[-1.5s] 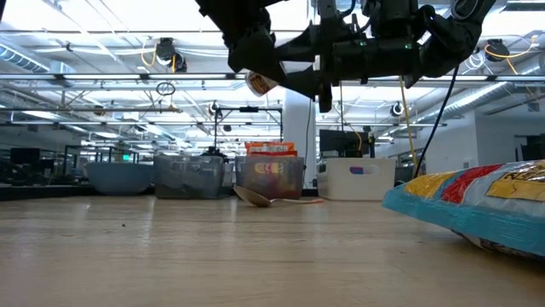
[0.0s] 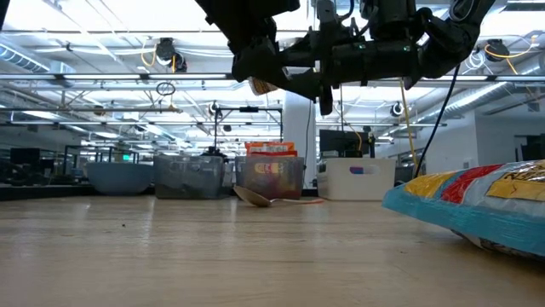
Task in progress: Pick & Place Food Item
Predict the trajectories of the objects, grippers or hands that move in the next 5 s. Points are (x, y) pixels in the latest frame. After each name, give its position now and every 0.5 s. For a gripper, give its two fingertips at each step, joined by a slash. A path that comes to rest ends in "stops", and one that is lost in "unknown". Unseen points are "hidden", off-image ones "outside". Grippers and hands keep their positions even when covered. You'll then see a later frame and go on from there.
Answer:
small white and orange bottle: (267, 81) (269, 80) (270, 78) (271, 78) (271, 78) (271, 78) (272, 79) (286, 84) (319, 89) (339, 100) (345, 127)
robot's left gripper: (289, 68)/(291, 80) (288, 67)/(290, 79) (290, 61)/(293, 74) (291, 62)/(294, 75) (292, 65)/(294, 77) (292, 65)/(294, 77) (290, 58)/(295, 75) (250, 29)/(253, 28) (216, 47)/(220, 40) (215, 62)/(216, 44) (208, 62)/(201, 39)
robot's right gripper: (268, 67)/(271, 84) (267, 66)/(271, 84) (267, 67)/(271, 88) (267, 64)/(271, 85) (267, 63)/(270, 81) (267, 63)/(270, 80) (268, 67)/(271, 83) (272, 83)/(275, 98) (307, 75)/(310, 86) (338, 97)/(342, 103) (342, 126)/(345, 126)

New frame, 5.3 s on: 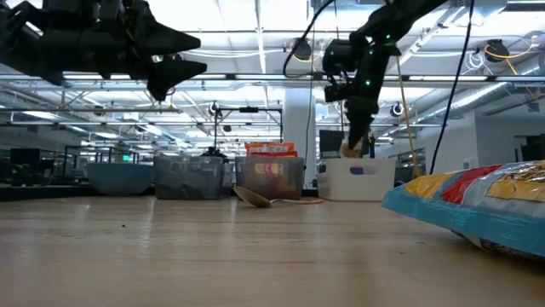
small white and orange bottle: (351, 148) hidden (343, 160) (343, 160) hidden hidden hidden hidden hidden hidden hidden
robot's left gripper: (208, 65)/(200, 42) (209, 68)/(202, 47) (210, 70)/(203, 50) (210, 68)/(201, 48) (209, 67)/(200, 47) (209, 70)/(199, 50) stops
robot's right gripper: (352, 147)/(353, 146) (354, 163)/(353, 161) (344, 165)/(342, 163) (342, 162)/(339, 160) (339, 166)/(335, 164) (345, 177)/(340, 175) (344, 177)/(339, 175) (345, 182)/(340, 181) (344, 183)/(338, 182) (340, 184)/(332, 180) (339, 171)/(331, 166)

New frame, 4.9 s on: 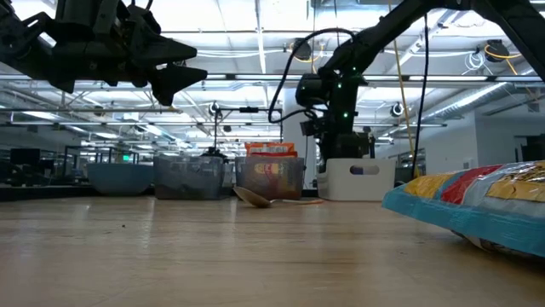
robot's left gripper: (208, 72)/(196, 51) (208, 72)/(196, 51) (208, 77)/(199, 56) (209, 76)/(202, 53) (210, 70)/(204, 44) (209, 73)/(205, 43) (198, 68)/(185, 37) (187, 112)/(178, 96) (213, 115)/(205, 117) (220, 159)/(207, 170) (223, 157)/(205, 173)
robot's right gripper: (340, 177)/(331, 172) (345, 149)/(338, 146) (308, 93)/(309, 98) (329, 25)/(323, 45) (367, 36)/(351, 65) (374, 79)/(363, 105) (397, 58)/(380, 87) (396, 77)/(388, 91) (385, 106)/(384, 113) (359, 108)/(361, 116) (348, 119)/(352, 125)

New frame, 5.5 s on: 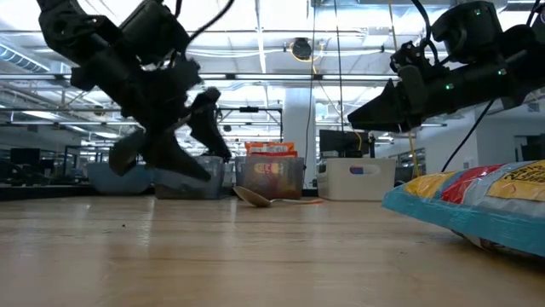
metal spoon with orange handle: (274, 199) (274, 199) (274, 199) (275, 199) (279, 196) (286, 187) (293, 160) (279, 142) (282, 136) (286, 132) (289, 135)
robot's left gripper: (231, 157)/(210, 177) (254, 172)/(235, 196) (258, 171)/(238, 194) (257, 183)/(241, 200) (253, 194)/(249, 199) (263, 183)/(262, 184) (265, 130)/(264, 131) (245, 106)/(244, 106) (248, 102)/(247, 102) (252, 98)/(252, 98) (256, 101)/(254, 101)
robot's right gripper: (347, 118)/(352, 125) (347, 119)/(352, 125) (347, 117)/(351, 123) (347, 117)/(351, 123) (347, 117)/(351, 123) (347, 116)/(350, 122) (337, 108)/(335, 109) (289, 123)/(287, 119) (280, 142)/(278, 138) stops

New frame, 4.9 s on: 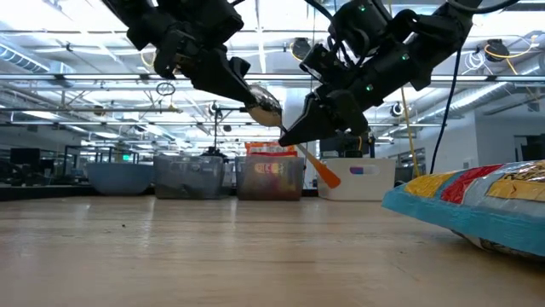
metal spoon with orange handle: (290, 136) (287, 130) (291, 104) (283, 101) (275, 97) (267, 94) (267, 93) (268, 96) (266, 99) (263, 102) (261, 104)
robot's left gripper: (255, 100)/(253, 99) (266, 88)/(256, 83) (239, 65)/(226, 53) (230, 45)/(214, 28) (248, 57)/(236, 39) (253, 42)/(239, 21) (263, 43)/(253, 22) (263, 38)/(252, 16) (262, 38)/(256, 24) (260, 37)/(258, 32) (259, 35)/(257, 33)
robot's right gripper: (279, 141)/(279, 141) (276, 134)/(276, 134) (279, 102)/(279, 102) (286, 72)/(286, 72) (259, 87)/(259, 87) (255, 84)/(255, 84) (255, 83)/(255, 83) (255, 87)/(255, 87) (246, 90)/(246, 90) stops

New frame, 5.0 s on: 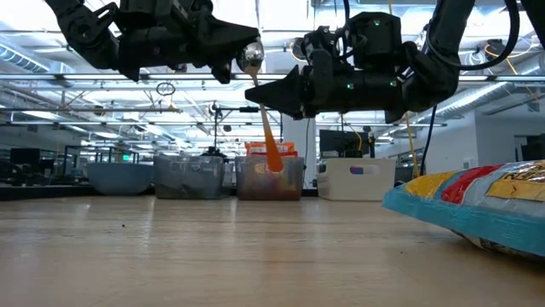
metal spoon with orange handle: (261, 104) (262, 101) (261, 103) (247, 113) (214, 112) (200, 109) (194, 140) (197, 160) (195, 170) (195, 173) (190, 186)
robot's left gripper: (259, 35)/(257, 33) (256, 34)/(255, 32) (256, 38)/(255, 37) (251, 47)/(250, 46) (224, 54)/(223, 53) (212, 66)/(212, 65) (216, 110)/(216, 110) (219, 137)/(219, 138) (220, 150)/(220, 150) (223, 154)/(222, 154) (221, 156)/(221, 156)
robot's right gripper: (246, 93)/(246, 93) (246, 93)/(246, 97) (245, 100)/(251, 108) (252, 105)/(257, 111) (306, 103)/(312, 108) (325, 111)/(331, 116) stops

